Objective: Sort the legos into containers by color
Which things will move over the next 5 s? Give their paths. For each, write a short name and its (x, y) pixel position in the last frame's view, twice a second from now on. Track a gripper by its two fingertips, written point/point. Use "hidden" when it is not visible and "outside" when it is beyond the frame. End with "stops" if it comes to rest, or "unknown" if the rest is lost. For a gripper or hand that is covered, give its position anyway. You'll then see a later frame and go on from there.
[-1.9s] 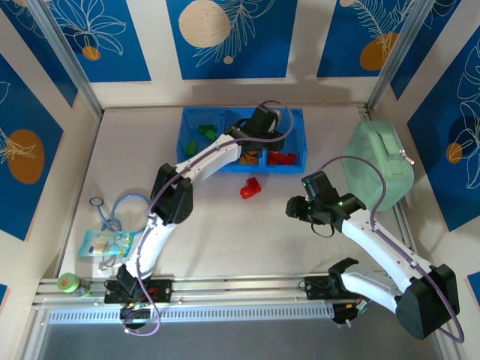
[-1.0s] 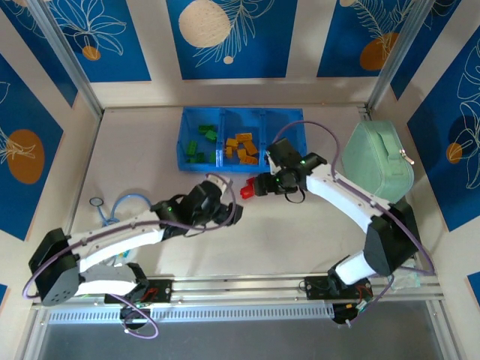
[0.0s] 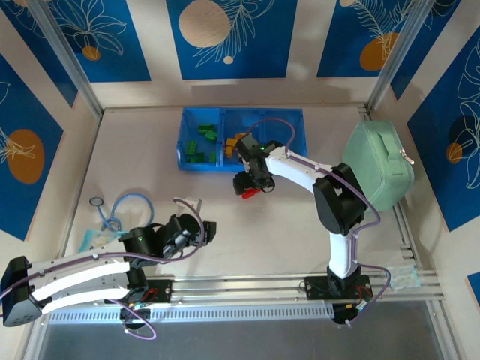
small red lego brick: (247, 192) (247, 192) hidden hidden hidden hidden hidden (279, 134) stops
robot's left gripper: (192, 218)/(212, 223) (192, 218)/(211, 223) (189, 221)/(208, 226) (185, 224)/(204, 227) (190, 223)/(209, 228) (207, 214)/(227, 222) (216, 205)/(235, 211) (232, 191)/(252, 195) (241, 186)/(262, 187) (246, 184)/(264, 184) (249, 184)/(258, 185)
robot's right gripper: (242, 192)/(261, 186) (238, 194)/(255, 188) (241, 200)/(250, 195) (241, 197)/(249, 193) (270, 166)/(280, 165) (284, 146)/(294, 146) (279, 133)/(297, 135) (274, 152)/(294, 153) (289, 181)/(310, 184) (297, 181)/(318, 187) (302, 180)/(323, 186)

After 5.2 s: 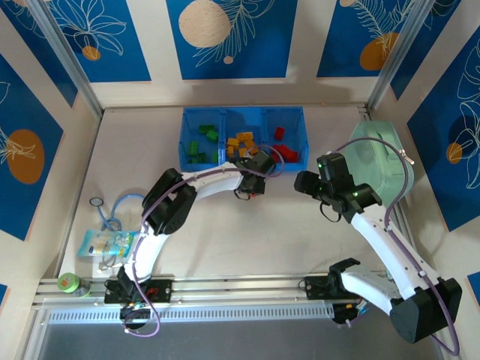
red lego brick: (253, 188) hidden hidden hidden hidden (284, 151) stops
robot's left gripper: (249, 188)/(256, 189) (262, 172)/(270, 174) (278, 149)/(284, 151) (276, 142)/(282, 143) (278, 136)/(285, 138) (272, 130)/(290, 135) (244, 128)/(265, 137) (187, 150)/(216, 158) (148, 175)/(179, 177) (124, 191)/(155, 187) (119, 203)/(149, 199)
robot's right gripper: (303, 181)/(323, 187) (304, 185)/(323, 193) (305, 187)/(323, 195) (307, 187)/(325, 195) (308, 188)/(325, 196) (307, 188)/(324, 197) (308, 184)/(326, 191) (308, 169)/(336, 172) (321, 177)/(351, 181) (323, 191)/(352, 196) (319, 197)/(348, 200)

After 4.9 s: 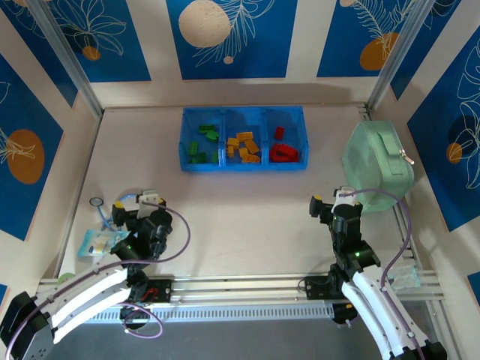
robot's left gripper: (119, 202)/(149, 198) (117, 204)/(147, 198) (115, 204)/(145, 197) (110, 203)/(139, 195) (110, 202)/(140, 192) (114, 196)/(143, 188) (114, 193)/(142, 184) (117, 191)/(145, 184) (120, 186)/(148, 179) (131, 180)/(159, 178) (139, 172)/(165, 171)
robot's right gripper: (320, 197)/(348, 201) (319, 200)/(347, 204) (321, 193)/(348, 198) (321, 184)/(348, 188) (319, 181)/(347, 185) (319, 179)/(346, 183) (320, 178)/(346, 183) (312, 175)/(337, 178) (311, 170)/(335, 172) (305, 163)/(330, 163) (306, 165)/(330, 166)

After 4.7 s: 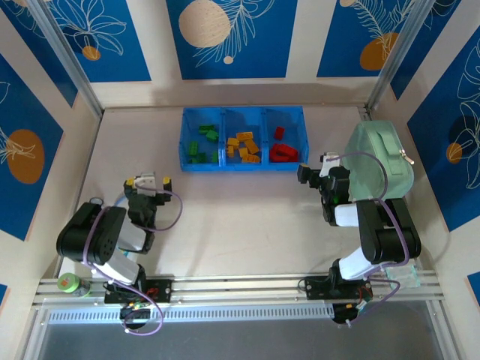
robot's left gripper: (135, 179)/(162, 178) (138, 169)/(165, 169) stops

